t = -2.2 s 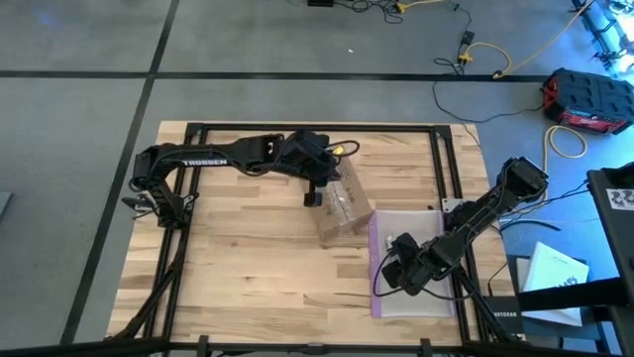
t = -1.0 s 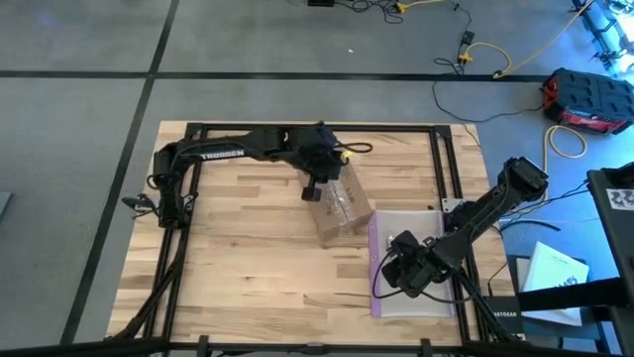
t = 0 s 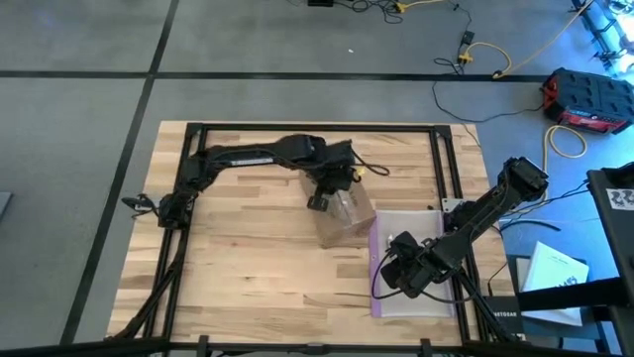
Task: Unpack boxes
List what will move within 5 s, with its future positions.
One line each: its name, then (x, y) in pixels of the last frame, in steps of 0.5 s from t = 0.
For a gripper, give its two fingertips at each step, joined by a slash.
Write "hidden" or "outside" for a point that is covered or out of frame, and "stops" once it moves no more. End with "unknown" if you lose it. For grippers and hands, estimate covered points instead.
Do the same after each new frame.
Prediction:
robot's left gripper: (335, 189)/(335, 189) (352, 190)/(352, 190) (352, 197)/(352, 197) (330, 178)/(330, 178) (319, 180)/(319, 180) (310, 184)/(310, 184) (306, 179)/(306, 179) (320, 176)/(320, 176) (311, 187)/(311, 187) (302, 195)/(302, 195) (307, 183)/(307, 183)
robot's right gripper: (394, 266)/(400, 261) (394, 266)/(400, 262) (392, 266)/(398, 261) (384, 240)/(391, 234) (391, 210)/(396, 204) (361, 201)/(365, 196) (350, 185)/(350, 184) (358, 182)/(358, 182) (372, 179)/(372, 179) (362, 186)/(362, 186) (356, 198)/(356, 198)

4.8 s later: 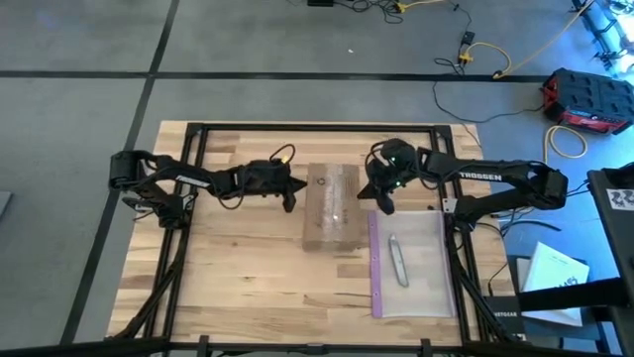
robot's left gripper: (307, 184)/(307, 184) (307, 184)/(307, 184) (326, 186)/(326, 186) (339, 188)/(338, 188) (335, 188)/(333, 196) (335, 177)/(336, 197) (330, 200)/(342, 218) (325, 220)/(333, 238) (318, 218)/(324, 237) stops

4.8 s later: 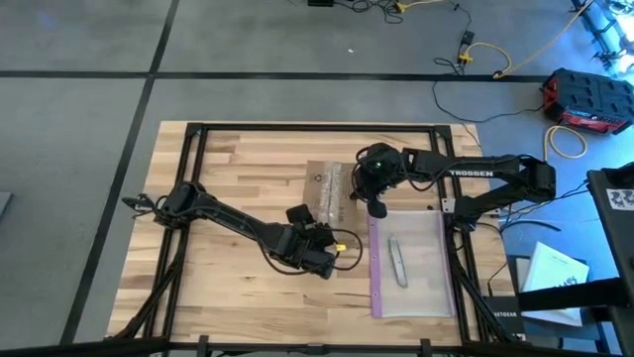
robot's left gripper: (317, 217)/(324, 235) (321, 215)/(327, 233) (322, 212)/(329, 229) (328, 206)/(335, 223) (324, 203)/(333, 219) (313, 197)/(320, 213) (313, 192)/(319, 208) (308, 186)/(315, 201) (296, 182)/(305, 196) (304, 190)/(304, 190) (301, 184)/(301, 184)

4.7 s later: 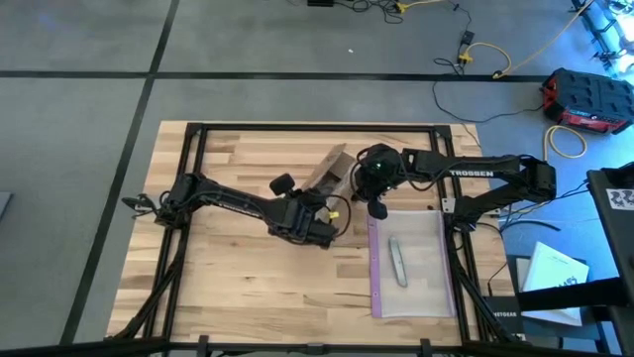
taped cardboard box: (330, 196) (330, 196) (331, 196) (333, 197) (336, 199) (339, 201) (342, 200) (345, 198) (349, 196) stops
robot's left gripper: (304, 189)/(304, 189) (299, 181)/(299, 181) (298, 176)/(298, 176) (302, 182)/(302, 182) (302, 190)/(302, 190) (305, 195)/(305, 195) (305, 196)/(305, 196) (309, 189)/(309, 189) (315, 180)/(315, 180) (314, 174)/(314, 174) (313, 180)/(313, 180)
robot's right gripper: (353, 201)/(353, 201) (356, 209)/(356, 209) (353, 219)/(353, 217) (345, 190)/(342, 183) (348, 167)/(345, 159) (363, 154)/(362, 146) (369, 147)/(370, 135) (368, 155)/(367, 146) (368, 155)/(366, 146) (367, 149)/(365, 140) (352, 156)/(349, 146)

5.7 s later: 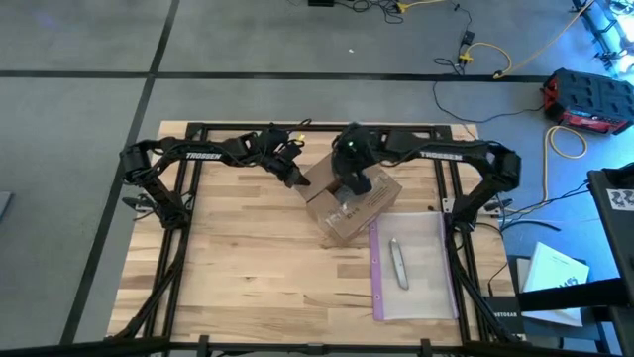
robot's left gripper: (309, 186)/(309, 186) (311, 184)/(311, 185) (303, 169)/(306, 179) (294, 151)/(301, 163) (298, 155)/(305, 168) (308, 161)/(314, 174) (313, 167)/(317, 181) (314, 168)/(319, 182) stops
robot's right gripper: (340, 180)/(333, 161) (338, 178)/(334, 169) (337, 178)/(334, 169) (336, 180)/(333, 171) (335, 180)/(333, 176) (336, 178)/(336, 178) (332, 176)/(330, 166) (343, 187)/(340, 174) (345, 199)/(343, 188) (355, 209)/(352, 199) (358, 211)/(356, 202)

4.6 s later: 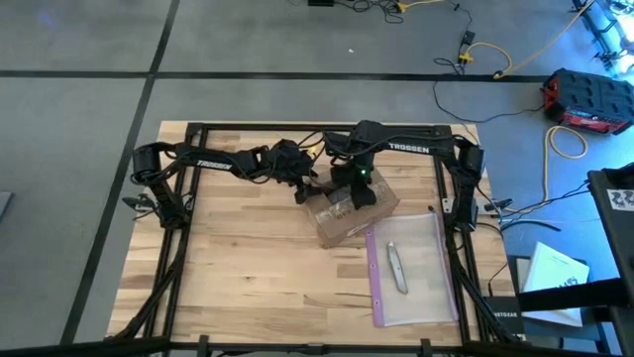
robot's right gripper: (357, 210)/(354, 200) (356, 211)/(354, 201) (357, 224)/(353, 214) (357, 237)/(354, 226) (365, 257)/(361, 244) (356, 260)/(352, 248) (353, 254)/(351, 246) (352, 238)/(349, 219) (359, 247)/(355, 230) (351, 238)/(351, 238) (349, 238)/(349, 238)

